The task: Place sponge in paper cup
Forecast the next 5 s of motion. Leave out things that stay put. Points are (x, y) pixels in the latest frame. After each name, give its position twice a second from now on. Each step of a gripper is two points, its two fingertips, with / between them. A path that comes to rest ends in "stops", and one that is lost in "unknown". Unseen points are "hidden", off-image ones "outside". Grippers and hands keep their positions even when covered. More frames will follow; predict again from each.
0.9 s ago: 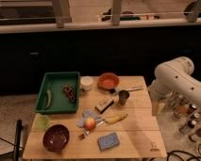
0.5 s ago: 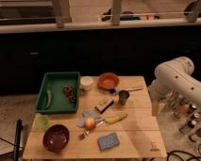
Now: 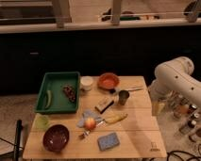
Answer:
robot gripper: (155, 115)/(148, 95) (152, 118)/(145, 97) (150, 120)/(142, 99) (148, 122)/(139, 101) (146, 125)/(136, 103) (144, 127)/(134, 105) (142, 129)/(131, 107) (140, 132)/(128, 109) (137, 134)/(125, 111) (135, 136)/(123, 112) (133, 138)/(122, 114)

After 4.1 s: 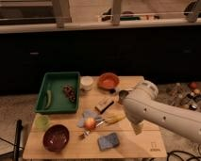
robot gripper: (137, 135)/(125, 111) (135, 136)/(123, 113) (133, 138)/(121, 114) (131, 140)/(120, 116) (128, 142)/(118, 117) (126, 143)/(116, 119) (124, 145)/(114, 120) (122, 147)/(113, 122) (120, 149)/(111, 123) (118, 150)/(109, 125) (116, 152)/(107, 127)

